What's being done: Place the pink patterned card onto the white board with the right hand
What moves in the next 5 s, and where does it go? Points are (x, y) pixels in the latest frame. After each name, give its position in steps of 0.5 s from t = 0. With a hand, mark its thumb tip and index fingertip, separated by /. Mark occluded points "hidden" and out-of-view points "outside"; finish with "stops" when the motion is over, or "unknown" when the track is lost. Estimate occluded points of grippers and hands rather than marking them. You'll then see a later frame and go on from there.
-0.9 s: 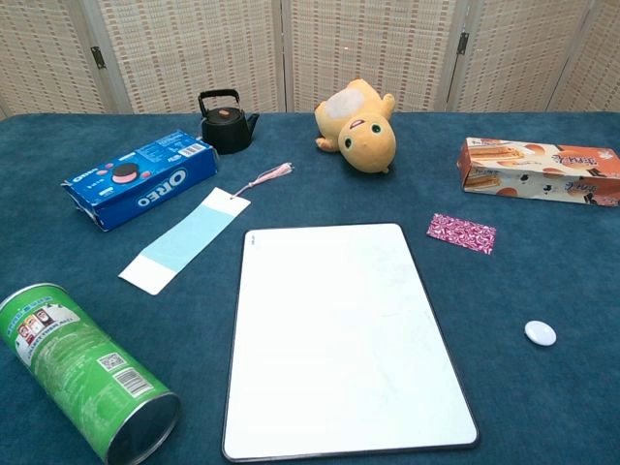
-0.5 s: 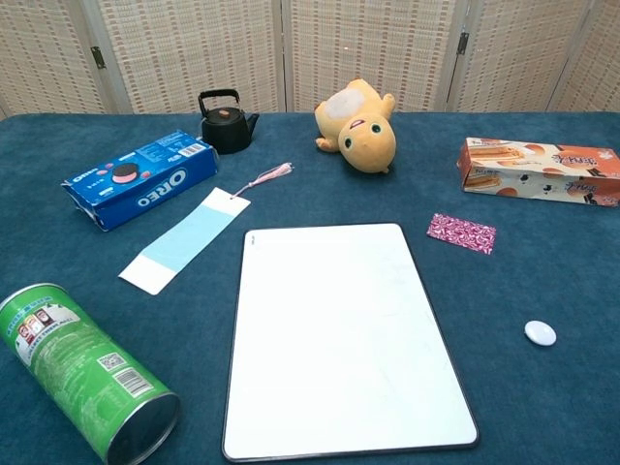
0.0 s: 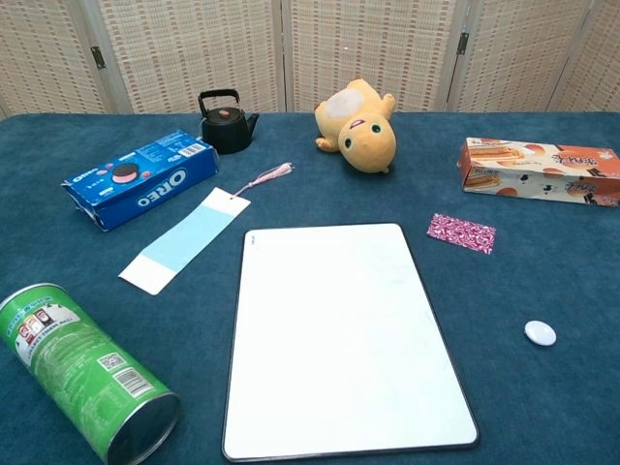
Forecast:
right robot hand: outside (573, 225)/(542, 160) (504, 228)/(485, 187) (466, 237)/(453, 207) (455, 247)/(443, 216) (458, 250)/(439, 214) (478, 249)/(447, 207) (475, 257)/(445, 215) (472, 260)/(444, 225) (470, 261)/(445, 229) (465, 253)/(439, 220)

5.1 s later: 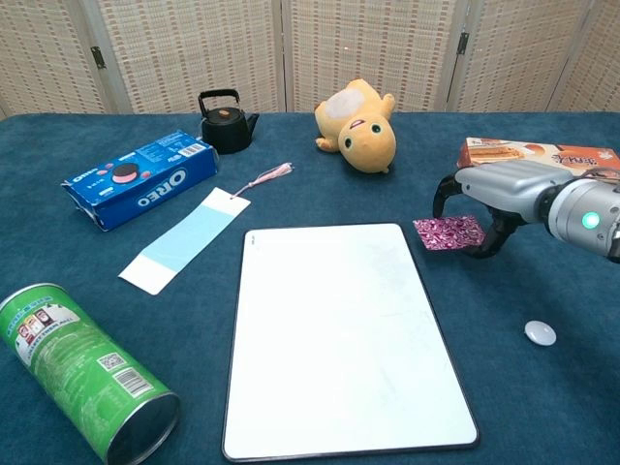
pink patterned card: (449, 232) (374, 258) (350, 294) stops
round white magnet: (540, 333) (540, 333) (540, 333) (540, 333) (540, 333) (540, 333) (540, 333) (539, 333) (492, 294) (395, 284) (364, 292)
right robot hand: (463, 250)/(437, 217) (392, 276)/(357, 240) (373, 294)/(331, 231) (462, 282)/(410, 229) (571, 330)/(525, 292) (571, 353)/(527, 317) (558, 350)/(520, 321) (550, 347)/(523, 325) (503, 309)/(477, 286) (404, 294)/(382, 274) (373, 296)/(340, 269)

